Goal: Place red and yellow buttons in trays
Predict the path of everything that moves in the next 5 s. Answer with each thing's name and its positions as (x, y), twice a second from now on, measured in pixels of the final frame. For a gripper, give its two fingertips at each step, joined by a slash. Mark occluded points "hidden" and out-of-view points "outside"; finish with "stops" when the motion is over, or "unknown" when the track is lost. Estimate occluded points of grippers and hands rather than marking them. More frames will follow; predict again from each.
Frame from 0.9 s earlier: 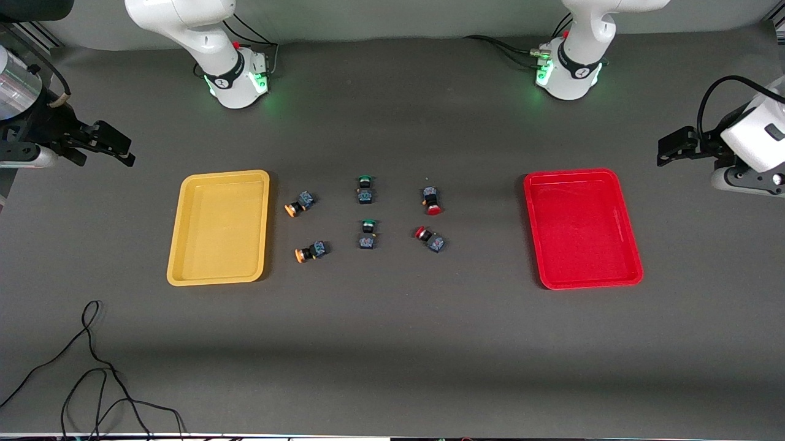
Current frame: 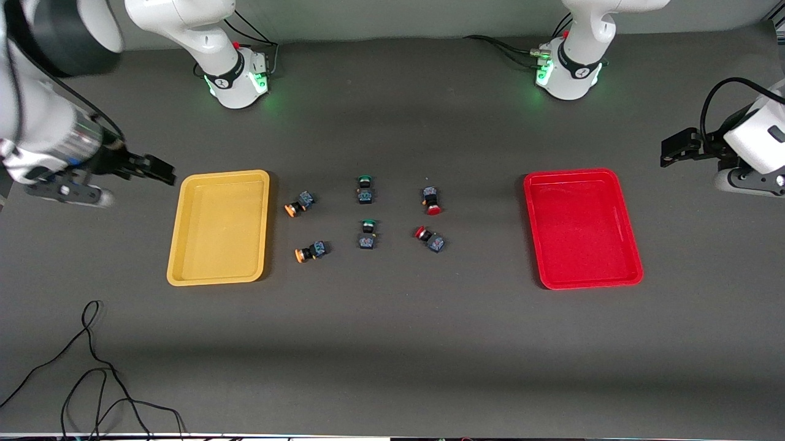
robot's left gripper: (665, 162)/(718, 168) (650, 168)/(701, 174) (521, 153)/(567, 156) (441, 147)/(482, 149) (416, 175)/(451, 175) (418, 200)/(449, 198) (424, 204)/(443, 201) (433, 208)/(446, 206) (490, 208)/(505, 207) (556, 218)/(571, 218) (552, 230)/(568, 229)
robot's right gripper: (133, 176)/(173, 182) (208, 190)/(238, 208) (268, 197)/(291, 217) (285, 197)/(305, 218) (293, 203)/(306, 216) (271, 201)/(274, 204) (191, 200)/(194, 203) (211, 204)/(214, 207) (217, 203)/(223, 209) (281, 191)/(300, 211) (300, 192)/(319, 212)

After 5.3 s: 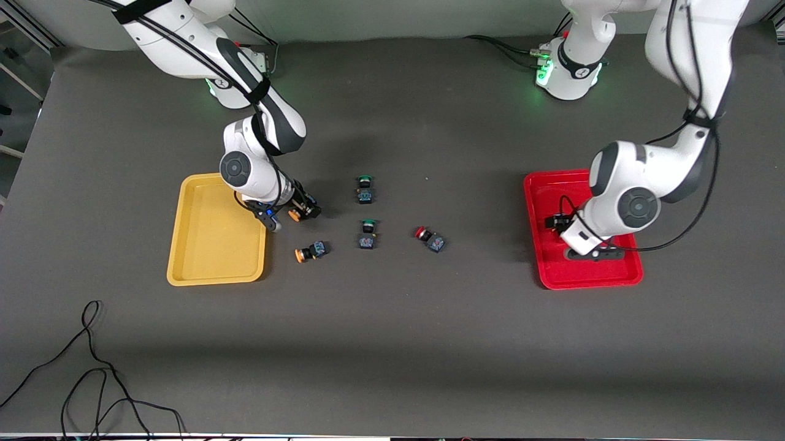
yellow push button: (303, 208) (271, 204) (235, 202) hidden hidden hidden hidden (235, 209) stops
yellow push button: (312, 251) (312, 251) (312, 251) (312, 251) (312, 251) (304, 249) (294, 245) (227, 237) (233, 244) stops
red push button: (430, 239) (430, 239) (430, 239) hidden hidden hidden hidden hidden (600, 230) stops
robot's left gripper: (553, 225)/(585, 224) (566, 217)/(603, 216) (509, 219)/(544, 211) (444, 249)/(467, 224) (423, 251)/(440, 225) (425, 245)/(436, 228) (449, 244)/(458, 233) (531, 227)/(546, 222) (597, 228)/(612, 228) (600, 224)/(628, 227) (659, 195)/(704, 200)
robot's right gripper: (303, 195)/(318, 210) (296, 199)/(304, 208) (223, 191)/(231, 200) (223, 198)/(240, 213) (265, 224)/(286, 246) (305, 240)/(321, 261) (294, 242)/(302, 253) (219, 232)/(229, 242) (223, 235)/(241, 250) (180, 209)/(204, 226) (119, 183)/(153, 190)

